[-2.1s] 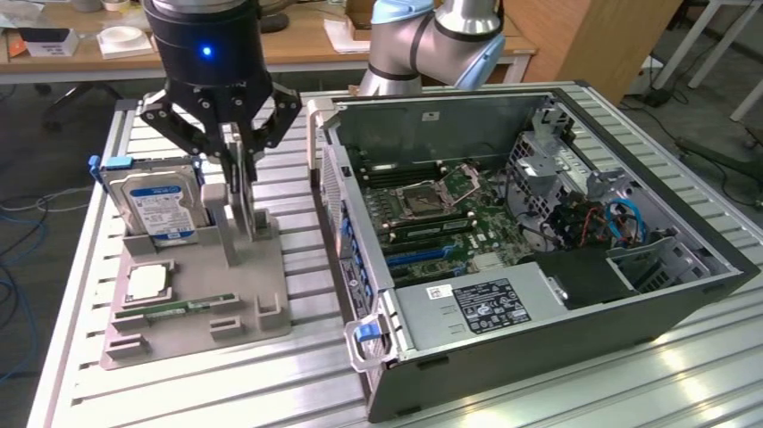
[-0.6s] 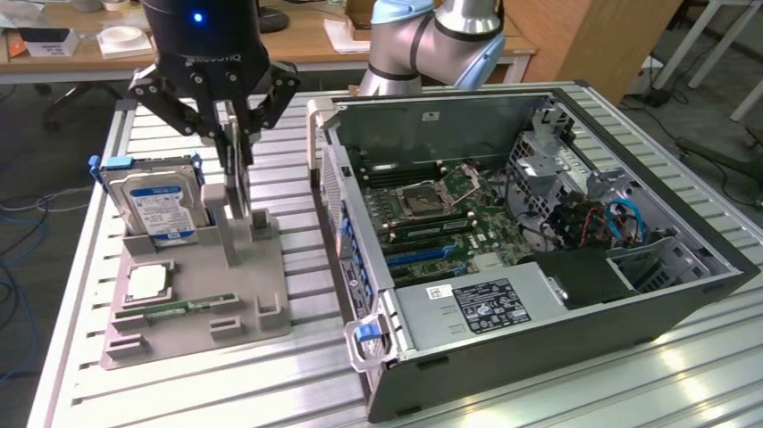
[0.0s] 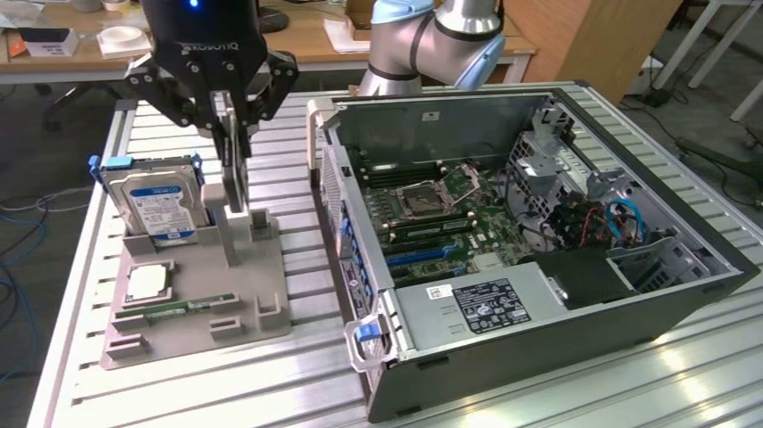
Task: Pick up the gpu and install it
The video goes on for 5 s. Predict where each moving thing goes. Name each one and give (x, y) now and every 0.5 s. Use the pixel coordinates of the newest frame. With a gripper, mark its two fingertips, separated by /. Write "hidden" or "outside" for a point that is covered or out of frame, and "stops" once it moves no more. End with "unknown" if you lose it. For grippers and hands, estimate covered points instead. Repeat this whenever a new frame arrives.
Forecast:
graphics card: (235, 155) (233, 148) (234, 144) (236, 141) (251, 140) (264, 139) (272, 138) (274, 139) (276, 139) stops
gripper: (245, 157)/(227, 159) (243, 152)/(225, 154) (243, 149)/(224, 151) (247, 149)/(228, 150) (262, 147)/(244, 149) (274, 146)/(257, 147) (281, 145)/(263, 147) (282, 146)/(264, 148) (282, 149)/(265, 151) stops

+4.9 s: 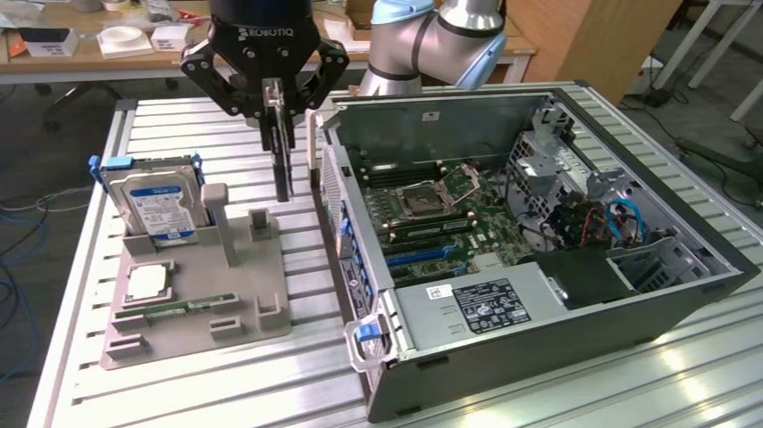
graphics card: (280, 139) (285, 139) (290, 138) (294, 138) (299, 137) (303, 137) (308, 137) (312, 137) (316, 136) (320, 135) (325, 135)
gripper: (287, 148)/(270, 150) (291, 148)/(274, 150) (296, 147)/(279, 149) (300, 147)/(283, 149) (304, 147)/(287, 148) (308, 146)/(290, 148) (312, 146)/(295, 148) (316, 145)/(299, 147) (320, 145)/(303, 147) (324, 145)/(307, 146) (328, 144)/(311, 146)

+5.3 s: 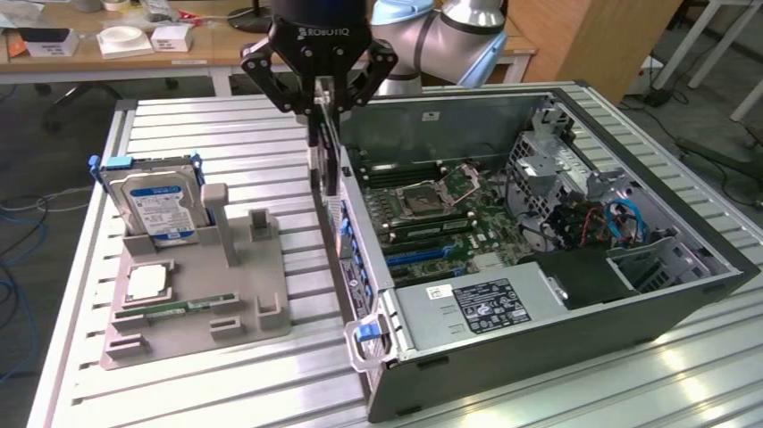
graphics card: (328, 134) (332, 134) (336, 133) (340, 133) (345, 133) (349, 132) (353, 132) (357, 132) (362, 132) (366, 131) (370, 131)
gripper: (330, 144)/(314, 146) (334, 144)/(318, 145) (339, 143)/(322, 145) (343, 143)/(327, 144) (347, 142)/(331, 144) (351, 142)/(335, 144) (355, 141)/(339, 143) (359, 141)/(343, 143) (363, 141)/(347, 142) (367, 140)/(351, 142) (371, 140)/(355, 142)

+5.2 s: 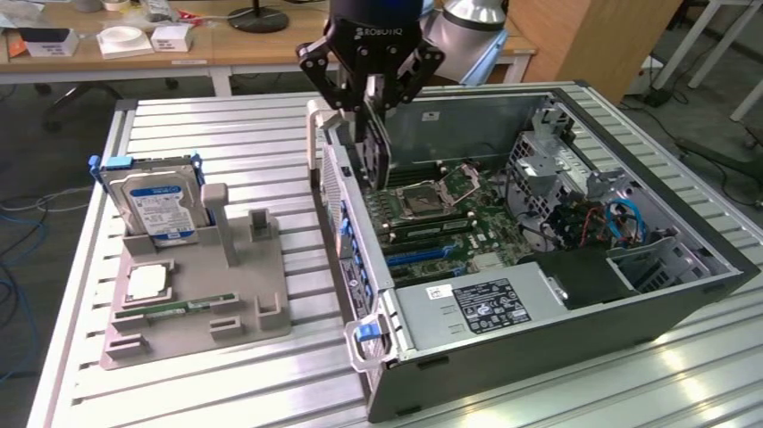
graphics card: (372, 131) (376, 131) (380, 131) (385, 130) (389, 130) (393, 129) (397, 128) (401, 128) (405, 128) (410, 127) (415, 127)
gripper: (373, 140)/(357, 141) (376, 139)/(361, 141) (380, 139)/(365, 141) (384, 138)/(369, 140) (388, 138)/(373, 140) (392, 138)/(377, 139) (396, 137)/(381, 139) (400, 137)/(385, 139) (404, 136)/(389, 138) (408, 136)/(393, 138) (412, 136)/(397, 138)

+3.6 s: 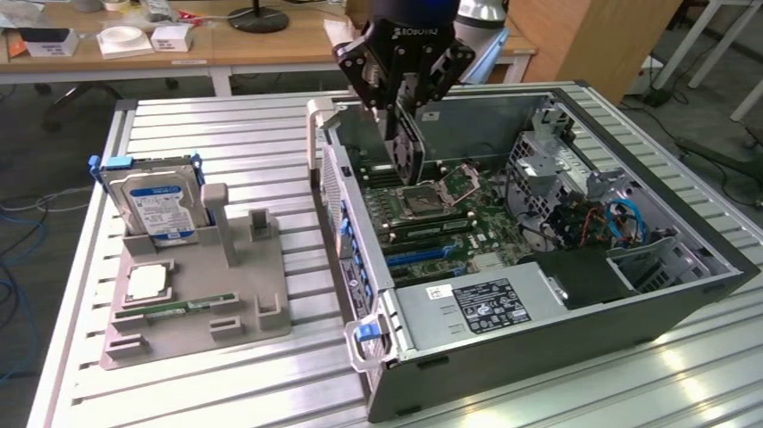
graphics card: (402, 128) (406, 128) (411, 127) (415, 127) (420, 126) (425, 126) (429, 126) (434, 125) (438, 125) (444, 125) (450, 124)
gripper: (401, 137)/(386, 139) (405, 136)/(390, 138) (409, 136)/(394, 138) (413, 136)/(398, 137) (417, 135)/(403, 137) (422, 135)/(408, 137) (426, 134)/(412, 136) (431, 134)/(417, 136) (435, 133)/(422, 135) (440, 133)/(426, 135) (444, 132)/(431, 134)

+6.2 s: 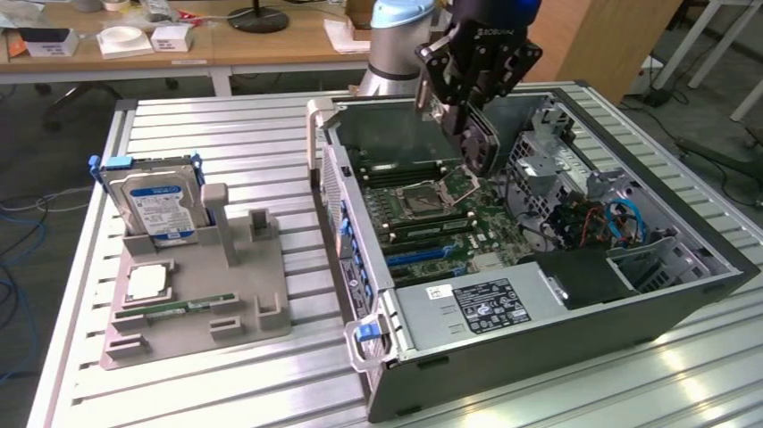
graphics card: (466, 122) (471, 122) (476, 121) (479, 120) (484, 120) (488, 119) stops
gripper: (464, 130)/(451, 132) (468, 130)/(455, 132) (473, 129)/(460, 132) (478, 129)/(465, 131) (482, 129)/(470, 131) (489, 128)/(476, 130) stops

